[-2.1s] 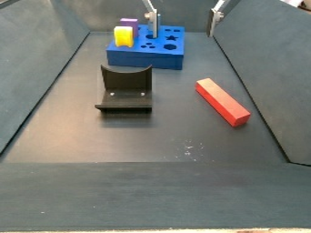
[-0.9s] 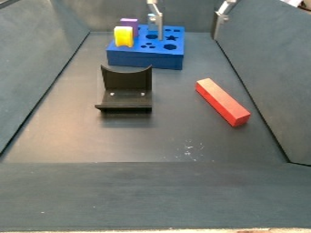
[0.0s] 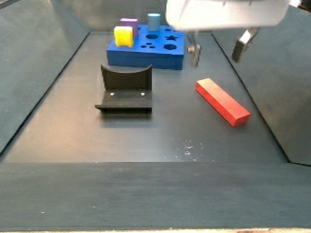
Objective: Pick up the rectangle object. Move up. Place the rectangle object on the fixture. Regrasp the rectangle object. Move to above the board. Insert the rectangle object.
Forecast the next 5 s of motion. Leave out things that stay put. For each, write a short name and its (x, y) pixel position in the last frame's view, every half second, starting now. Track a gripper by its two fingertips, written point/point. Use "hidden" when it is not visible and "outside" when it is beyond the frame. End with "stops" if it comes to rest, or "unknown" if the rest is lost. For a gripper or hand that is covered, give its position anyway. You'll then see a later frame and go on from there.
red rectangular block: (223, 102) (223, 102) (223, 102) (223, 102) (224, 101) (225, 101) (227, 100) (229, 97) (231, 94) (235, 83) (238, 70)
gripper: (196, 65)/(232, 61) (205, 84)/(233, 74) (212, 92)/(238, 83) (211, 101)/(236, 92) (210, 109)/(235, 100) (215, 107)/(230, 102) (219, 106)/(230, 102) (222, 106)/(233, 102) (224, 98)/(235, 94) (227, 87)/(238, 83) (229, 74)/(241, 70)

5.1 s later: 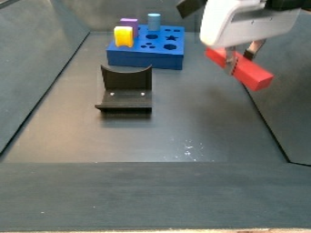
red rectangular block: (238, 67) (238, 51) (238, 34) (234, 21) (214, 19) (196, 19) (180, 20) (167, 22) (153, 24) (141, 28) (131, 33)
gripper: (230, 71)/(242, 67) (236, 55)/(249, 51) (242, 33)/(256, 30) (221, 25)/(237, 24) (201, 23)/(217, 23) (182, 23)/(198, 23) (168, 23)/(186, 23) (156, 22)/(174, 22) (143, 20)/(161, 21) (128, 20)/(147, 21) (117, 21)/(136, 22)

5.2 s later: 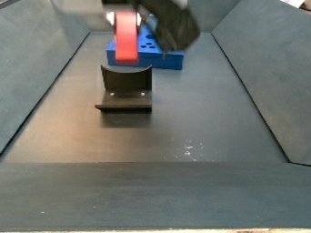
red rectangular block: (126, 35) (126, 54) (125, 74) stops
gripper: (118, 31)/(136, 31) (118, 60)/(134, 60) (118, 77)/(133, 76) (107, 74)/(142, 74) (102, 51)/(140, 51) (97, 21)/(138, 20) outside outside outside outside outside

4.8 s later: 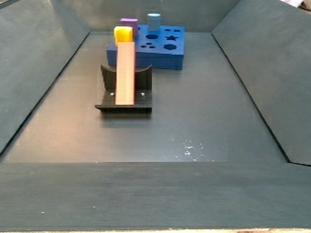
red rectangular block: (125, 73) (125, 73) (125, 73) (125, 73) (127, 69) (128, 64) (131, 50) (134, 27) (137, 8) (149, 0) (163, 0)
gripper: outside outside outside (105, 16)/(145, 13) (108, 46)/(144, 44) (119, 58)/(135, 57) (122, 33)/(140, 33) outside outside outside outside

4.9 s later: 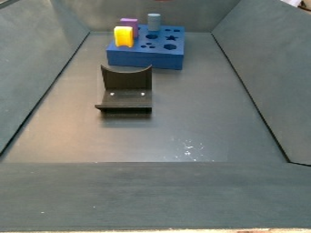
red rectangular block: (163, 0) hidden hidden hidden hidden hidden hidden (152, 3) (146, 5) (143, 5) (138, 4)

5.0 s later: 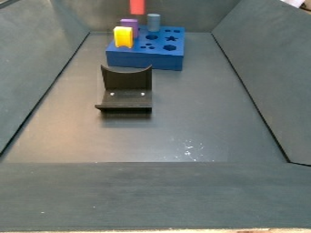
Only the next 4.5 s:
red rectangular block: (138, 4) (136, 6) (137, 7) (137, 9) (133, 9) (131, 9) (133, 10) (135, 10) (137, 11) (140, 11)

